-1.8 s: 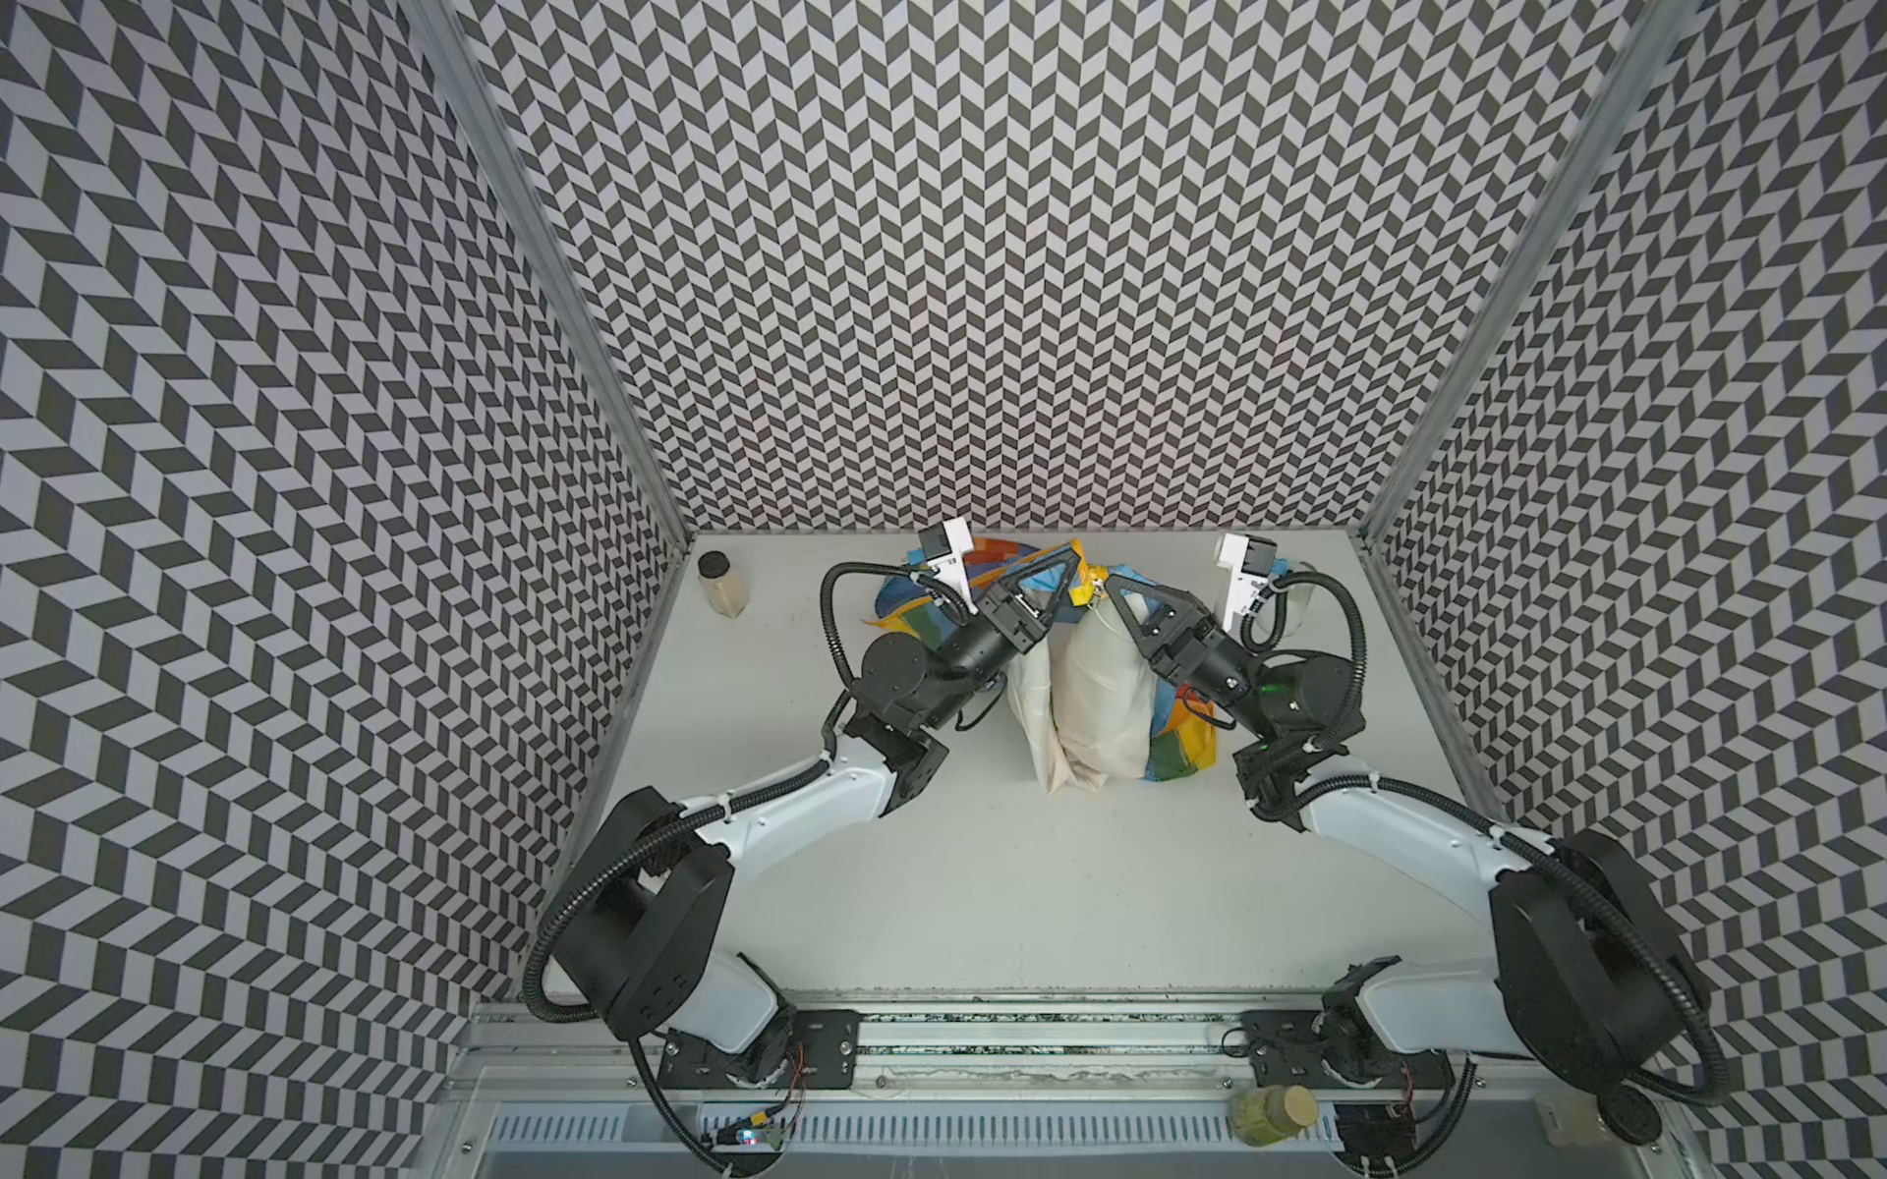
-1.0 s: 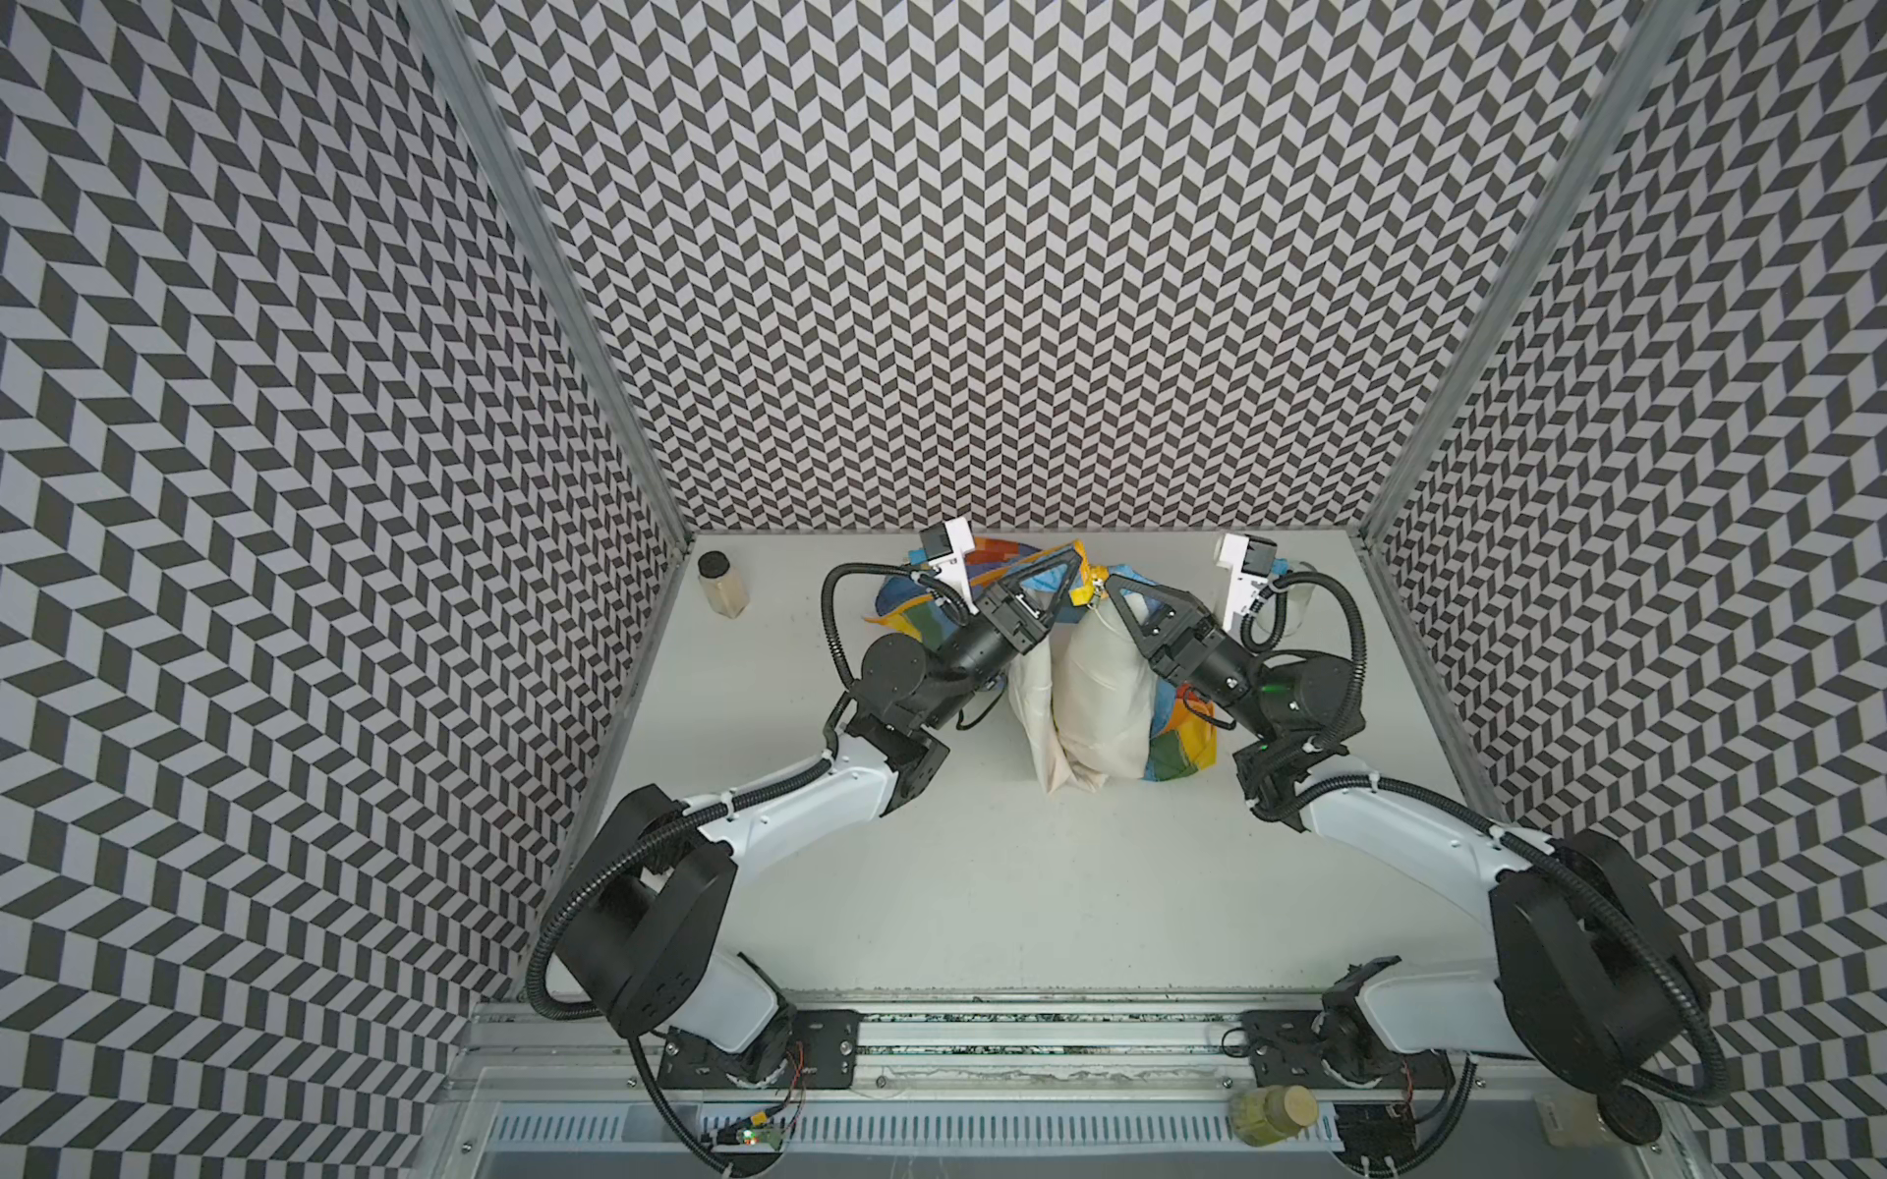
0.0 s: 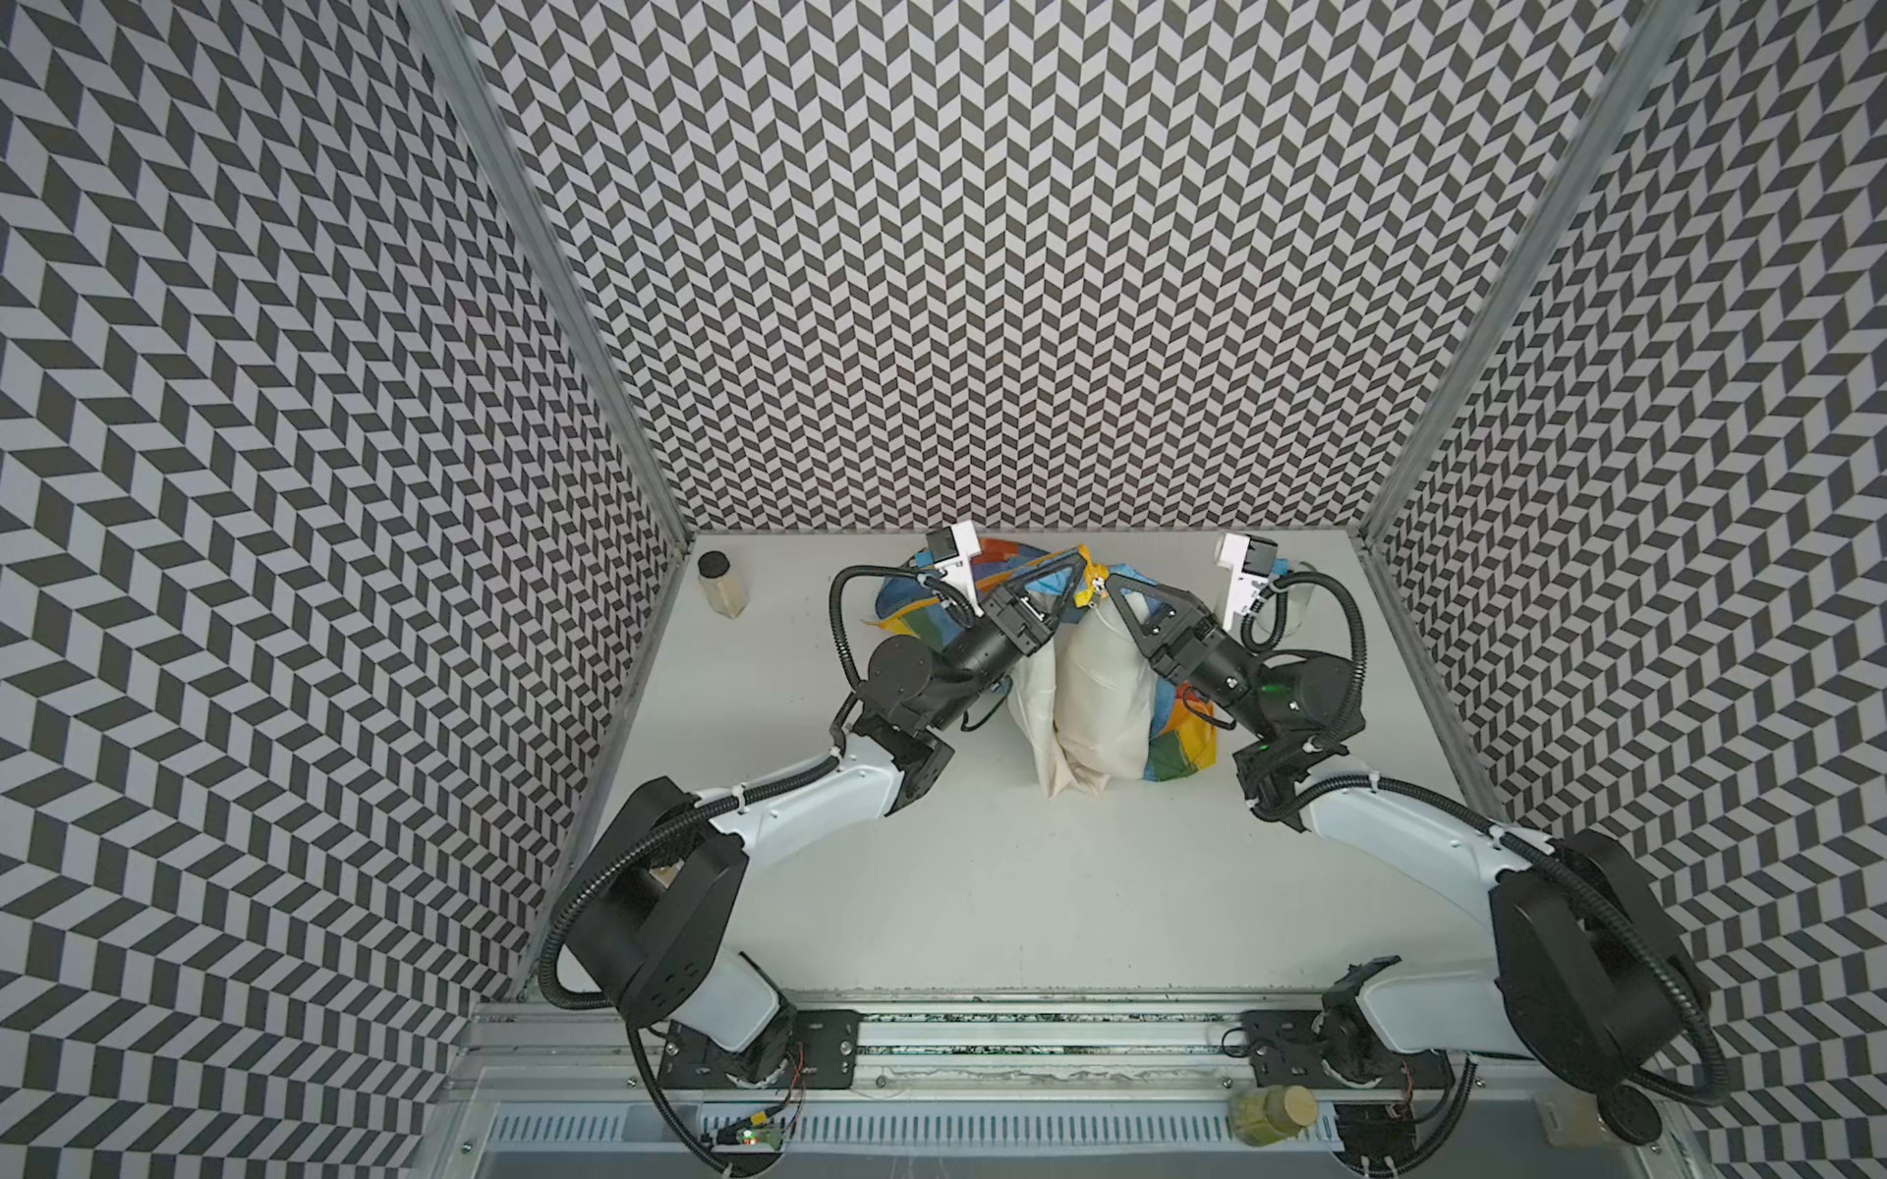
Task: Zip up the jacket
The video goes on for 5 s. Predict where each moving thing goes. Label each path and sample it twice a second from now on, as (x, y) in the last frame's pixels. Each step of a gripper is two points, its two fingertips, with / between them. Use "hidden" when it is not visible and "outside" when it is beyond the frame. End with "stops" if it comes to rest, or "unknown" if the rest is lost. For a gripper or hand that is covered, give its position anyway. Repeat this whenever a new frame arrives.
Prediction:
robot's left gripper: (1083, 559)/(1083, 558) (1086, 561)/(1087, 561) (1085, 565)/(1085, 565) (1084, 569)/(1084, 569) (1086, 577)/(1086, 577) (1083, 581)/(1084, 580) (1102, 603)/(1102, 603) (1090, 597)/(1091, 597) (1074, 571)/(1074, 571) stops

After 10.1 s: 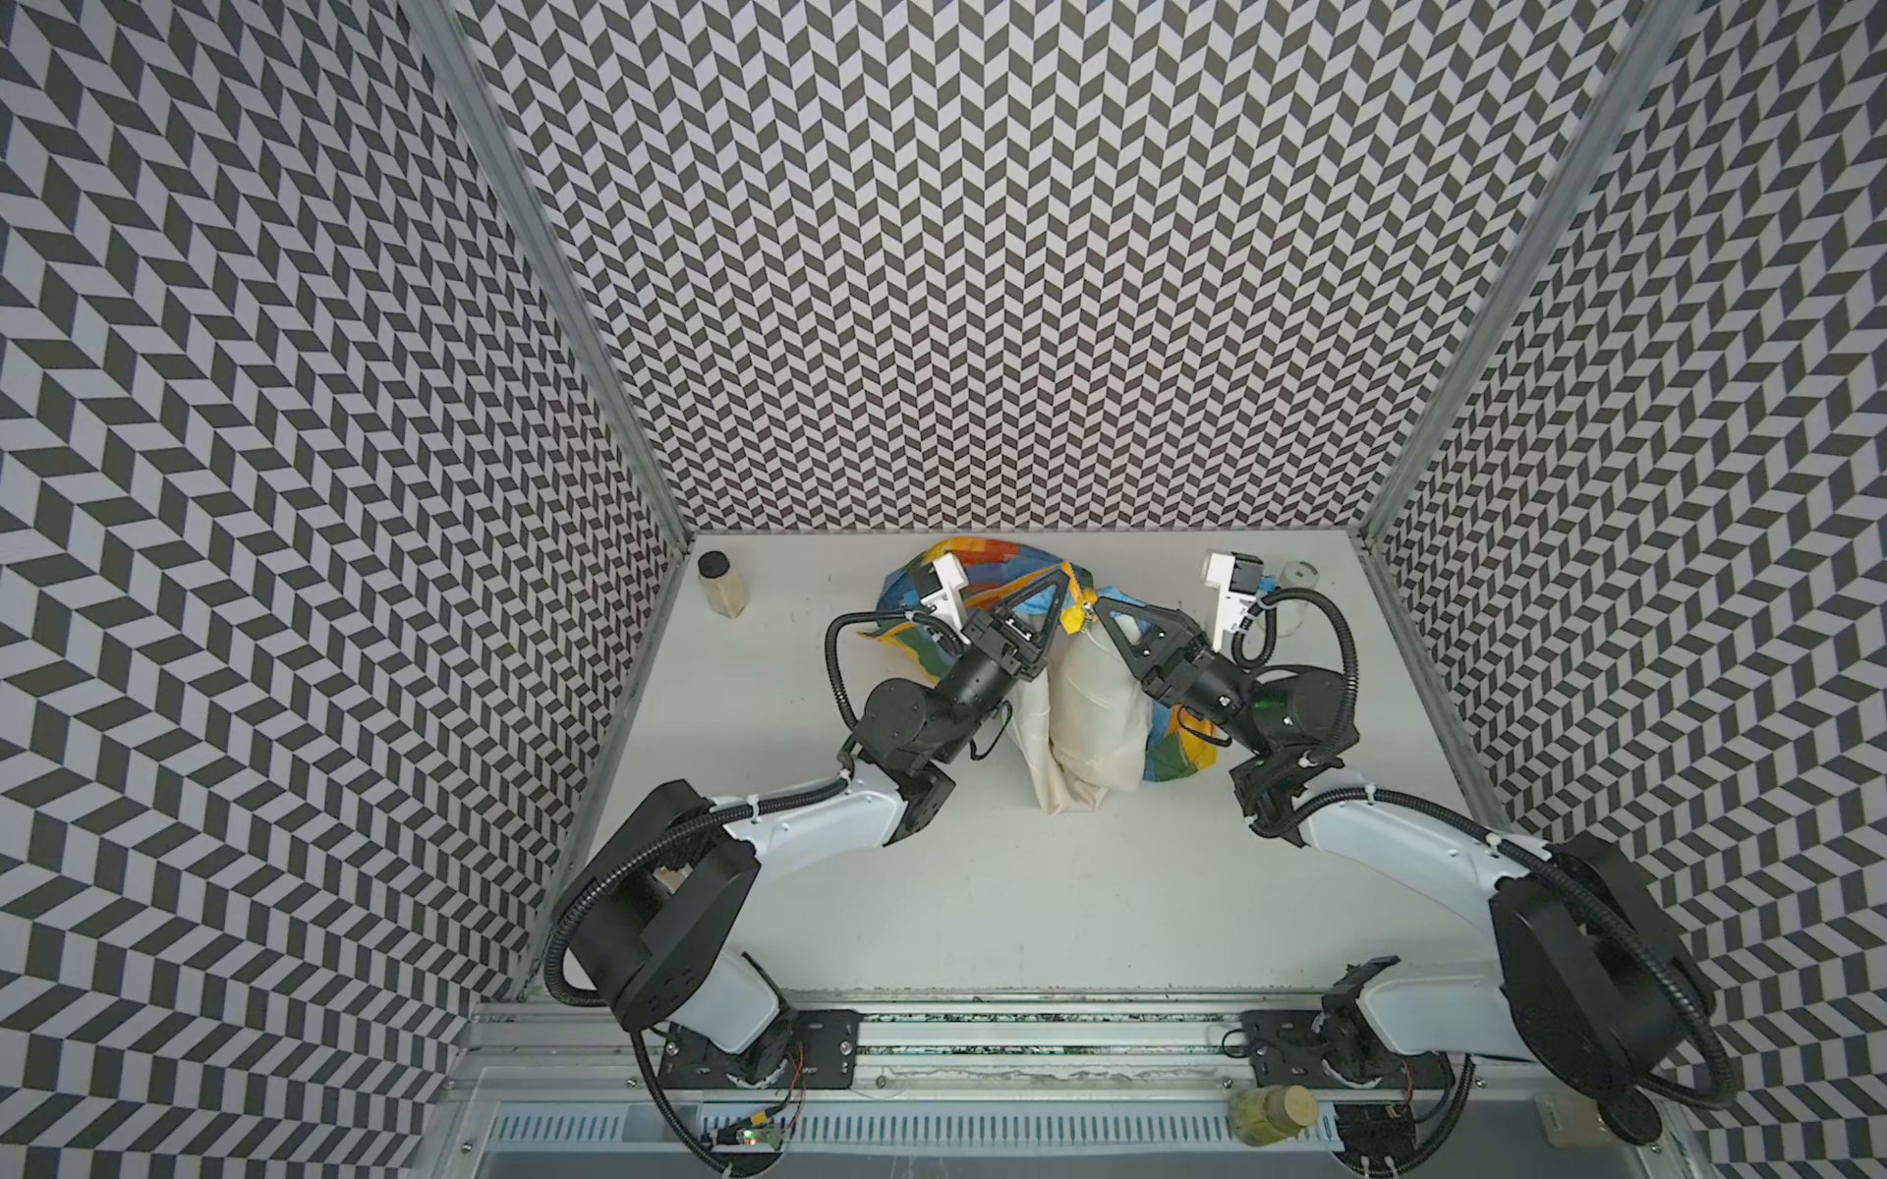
robot's left gripper: (1066, 575)/(1065, 574) (1067, 576)/(1066, 576) (1068, 577)/(1067, 577) (1071, 581)/(1071, 580) (1073, 582)/(1073, 581) (1085, 592)/(1086, 592) (1101, 608)/(1101, 607) (1065, 586)/(1066, 586) (1051, 566)/(1052, 566) (1061, 551)/(1061, 551) (1070, 534)/(1070, 534)
robot's right gripper: (1102, 602)/(1102, 602) (1101, 601)/(1101, 601) (1101, 596)/(1101, 596) (1101, 593)/(1101, 593) (1101, 591)/(1101, 591) (1101, 591)/(1101, 591) (1106, 584)/(1106, 584) (1101, 592)/(1101, 592) (1149, 565)/(1149, 565) (1153, 549)/(1153, 549) (1131, 548)/(1131, 548)

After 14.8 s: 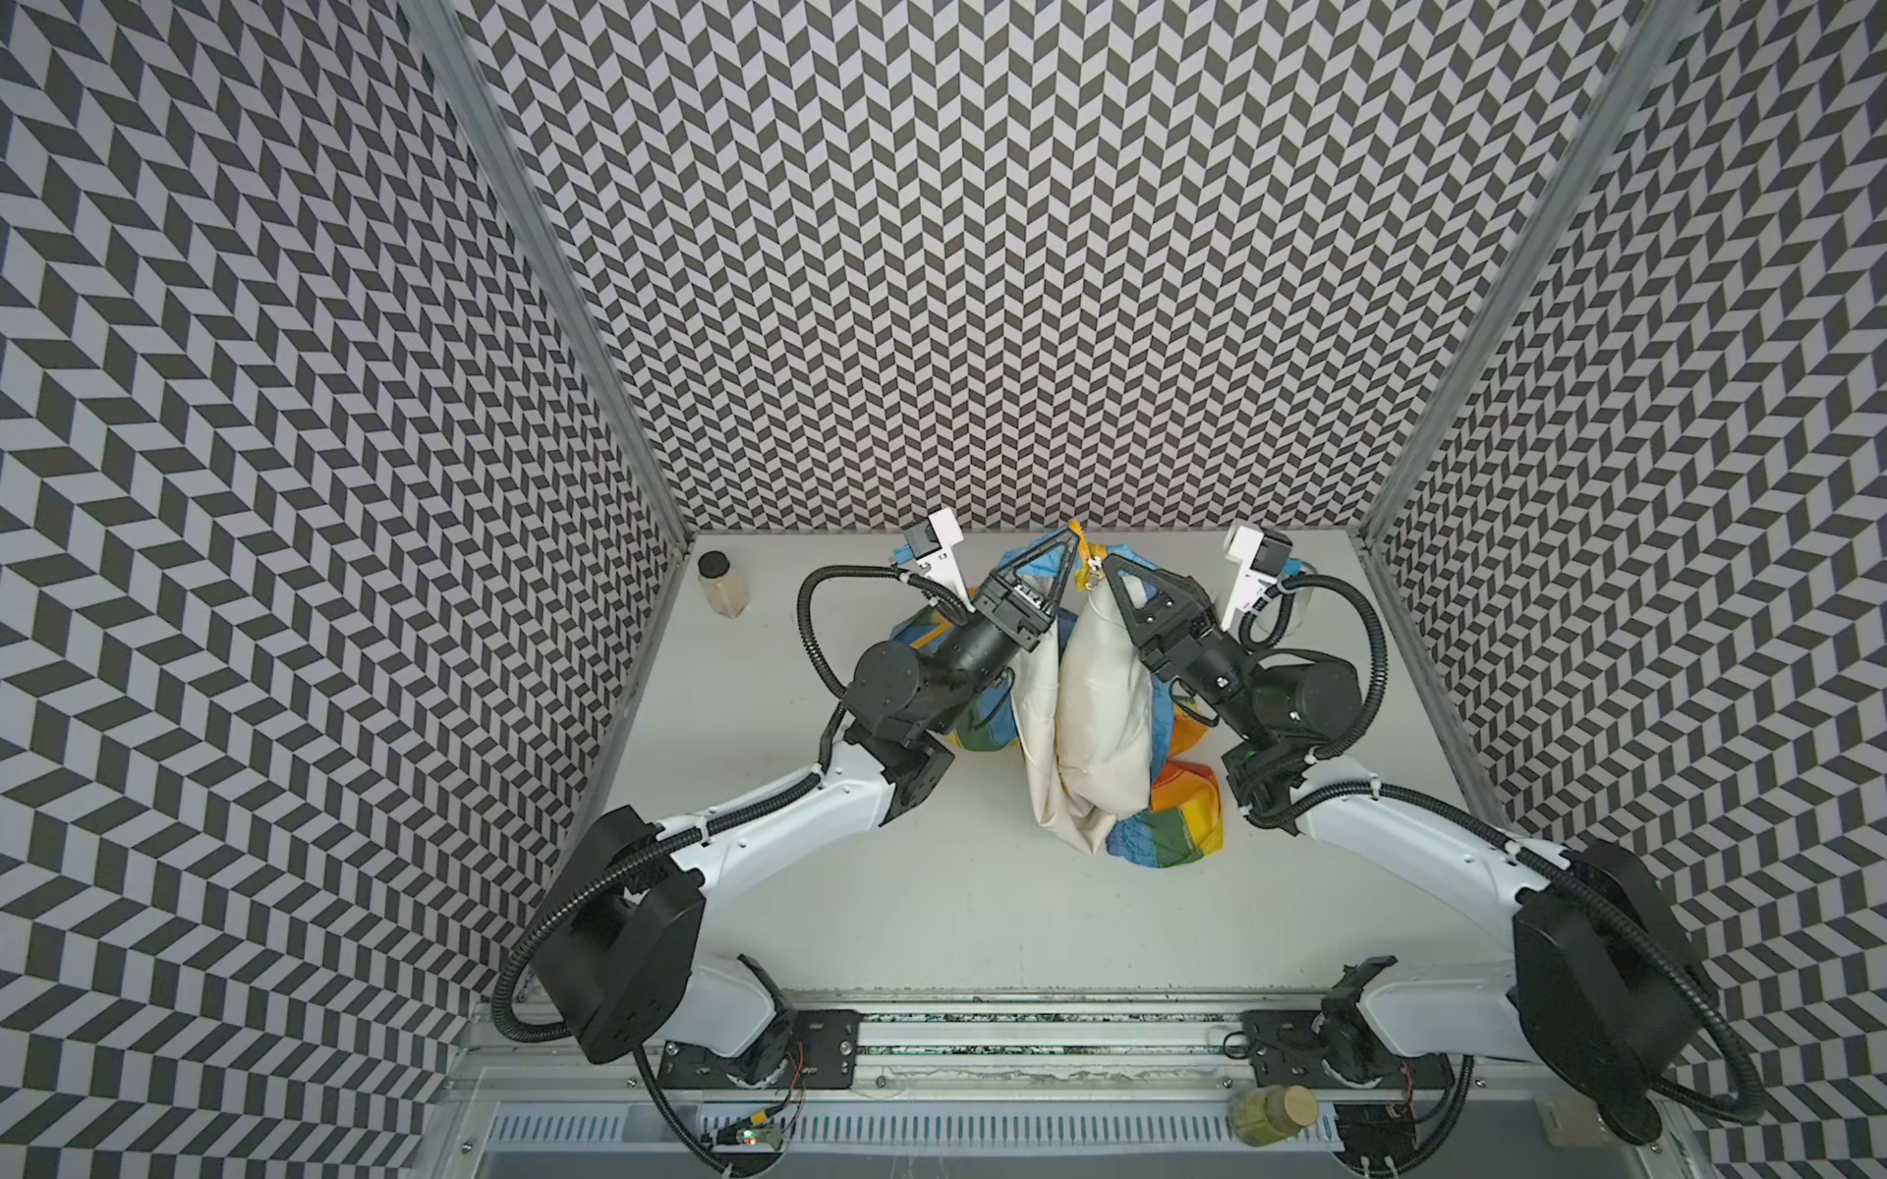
robot's left gripper: (1074, 533)/(1074, 533) (1074, 533)/(1074, 533) (1075, 535)/(1076, 535) (1076, 535)/(1076, 535) (1080, 539)/(1080, 539) (1085, 550)/(1086, 550) (1085, 558)/(1086, 558) (1081, 570)/(1081, 570) (1074, 581)/(1074, 580) (1077, 590)/(1078, 590) (1090, 583)/(1091, 583)

